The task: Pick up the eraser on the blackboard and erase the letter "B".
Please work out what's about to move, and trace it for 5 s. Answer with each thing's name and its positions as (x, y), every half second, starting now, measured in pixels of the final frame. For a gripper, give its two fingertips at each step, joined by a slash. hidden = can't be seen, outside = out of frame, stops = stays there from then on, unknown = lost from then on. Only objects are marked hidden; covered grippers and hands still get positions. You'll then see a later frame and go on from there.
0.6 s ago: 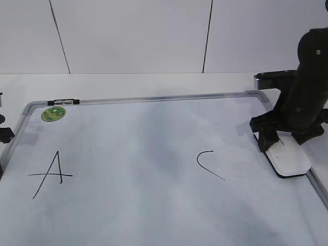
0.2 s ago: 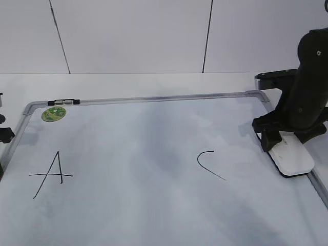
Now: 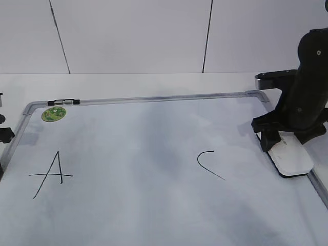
robot's left gripper: (24, 163)/(27, 162) (24, 163)/(27, 163) (24, 163)/(27, 163) (24, 163)/(27, 163) (26, 160)/(28, 160) (29, 152)/(31, 152) (31, 140)/(33, 140) (24, 134)/(34, 134) (16, 119)/(27, 119) outside outside
robot's right gripper: (267, 149)/(294, 144) (266, 150)/(296, 146) (268, 146)/(298, 142) (269, 131)/(300, 128) (266, 116)/(298, 113) (261, 110)/(293, 108) (260, 111)/(289, 109) (258, 91)/(287, 90) (272, 57)/(304, 57) (320, 46)/outside outside

